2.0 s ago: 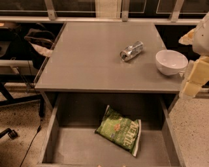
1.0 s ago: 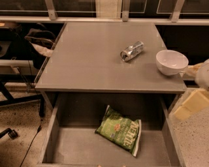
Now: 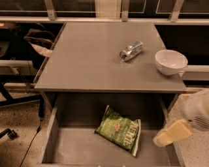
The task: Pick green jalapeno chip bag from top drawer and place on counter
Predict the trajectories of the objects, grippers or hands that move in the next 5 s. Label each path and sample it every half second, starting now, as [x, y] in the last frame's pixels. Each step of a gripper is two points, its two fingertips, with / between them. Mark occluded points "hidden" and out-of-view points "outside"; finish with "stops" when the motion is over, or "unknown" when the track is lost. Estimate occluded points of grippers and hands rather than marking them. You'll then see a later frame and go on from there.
robot gripper: [155, 142]/[181, 97] [153, 142]/[182, 99] [152, 144]/[182, 103] [149, 145]/[178, 108] [141, 144]/[169, 110] [133, 144]/[161, 111] [120, 148]/[146, 113] [118, 150]/[143, 114] [117, 149]/[143, 116] [118, 147]/[145, 118] [118, 144]/[143, 120]

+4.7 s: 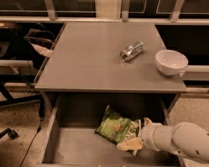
green jalapeno chip bag: [120, 130] [120, 130] [120, 129] [121, 127] [121, 126] [119, 126] [118, 125] [118, 114] [117, 111] stops
robot gripper: [118, 147]/[145, 119] [118, 142]/[141, 121] [122, 134]/[134, 126] [125, 132]/[132, 127] [126, 131]/[131, 128] [124, 130]/[129, 127] [122, 129]/[127, 125] [127, 120]/[131, 117] [130, 117]/[133, 114] [132, 117]/[134, 113] [133, 118]/[136, 114]

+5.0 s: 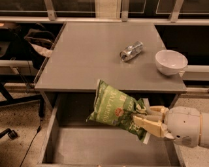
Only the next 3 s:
green jalapeno chip bag: [119, 111] [121, 98] [123, 85] [124, 73] [124, 67] [123, 63] [122, 63]
robot gripper: [133, 118]/[136, 114] [135, 106]/[137, 102] [135, 93]/[138, 89] [135, 81]/[138, 77] [134, 74]/[137, 70] [132, 69]/[135, 66] [132, 69]/[134, 66]

